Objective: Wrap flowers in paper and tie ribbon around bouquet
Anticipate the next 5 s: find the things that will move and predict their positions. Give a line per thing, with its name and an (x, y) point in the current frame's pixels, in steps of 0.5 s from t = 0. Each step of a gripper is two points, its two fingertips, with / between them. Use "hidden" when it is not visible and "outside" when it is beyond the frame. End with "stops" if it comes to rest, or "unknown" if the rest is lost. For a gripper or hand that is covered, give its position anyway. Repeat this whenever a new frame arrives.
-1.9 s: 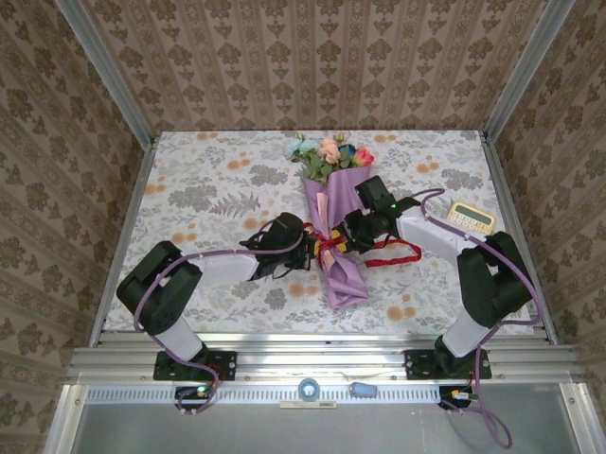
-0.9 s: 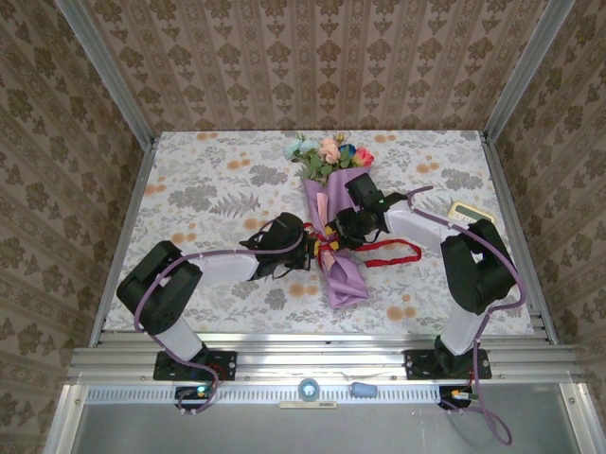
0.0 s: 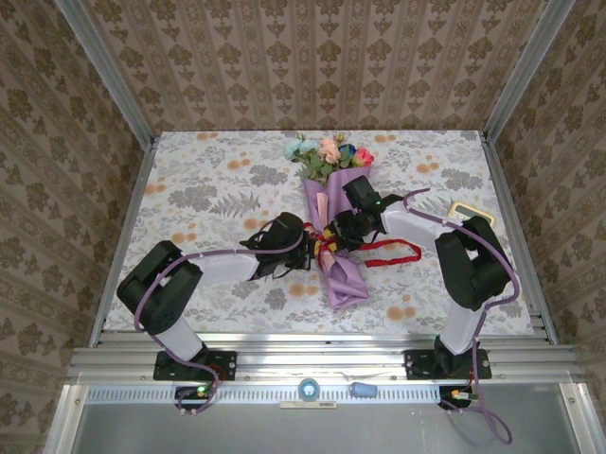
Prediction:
robot's left gripper: (317, 245)/(317, 244) (319, 242)/(319, 242) (314, 247)/(316, 235) (305, 241)/(306, 224) (309, 241)/(312, 226) (313, 234)/(313, 233) (311, 236)/(311, 235) (309, 242)/(310, 242) (308, 248)/(308, 248) stops
robot's right gripper: (327, 238)/(330, 245) (326, 240)/(328, 246) (329, 239)/(329, 239) (331, 235)/(331, 235) (337, 236)/(337, 236) (340, 234)/(341, 234) (345, 231)/(345, 231) (353, 231)/(353, 231) (361, 229)/(361, 229) (367, 229)/(367, 229) (375, 235)/(375, 235)

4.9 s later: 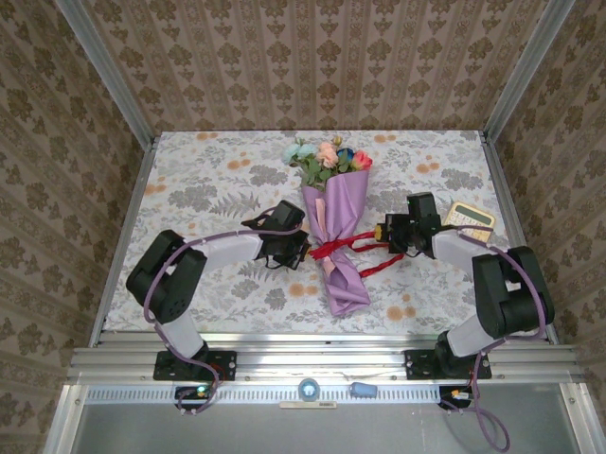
robot's right gripper: (376, 231)/(376, 232) (369, 228)/(370, 239) (357, 237)/(359, 245) (355, 244)/(355, 244) (372, 238)/(372, 238) (383, 240)/(383, 240) (389, 242)/(389, 243) (390, 242)/(390, 242) (393, 238)/(393, 238) (400, 238)/(400, 238) (402, 236)/(402, 236)

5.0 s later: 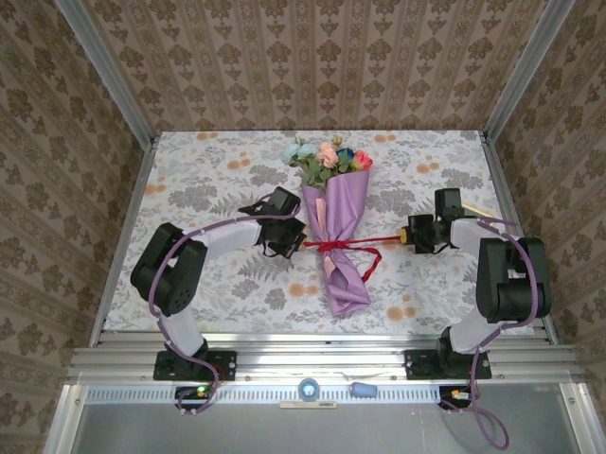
red ribbon: (349, 248) (348, 247) (347, 247) (347, 246) (346, 246) (345, 245) (344, 244) (333, 242) stops
robot's left gripper: (302, 242)/(302, 241) (297, 242)/(298, 241) (292, 243)/(293, 242) (289, 242)/(289, 241) (283, 240)/(283, 239) (279, 239)/(279, 239) (277, 237)/(277, 237) (265, 231)/(275, 216) (233, 205)/(257, 183) (165, 252)/(202, 242) (163, 244)/(196, 234)
robot's right gripper: (403, 236)/(403, 236) (405, 234)/(405, 234) (406, 237)/(406, 237) (407, 239)/(407, 239) (408, 239)/(408, 240) (408, 240)/(408, 241) (408, 239)/(408, 240) (404, 207)/(412, 223) (433, 183)/(461, 207) (423, 237)/(459, 243) (408, 212)/(442, 214)

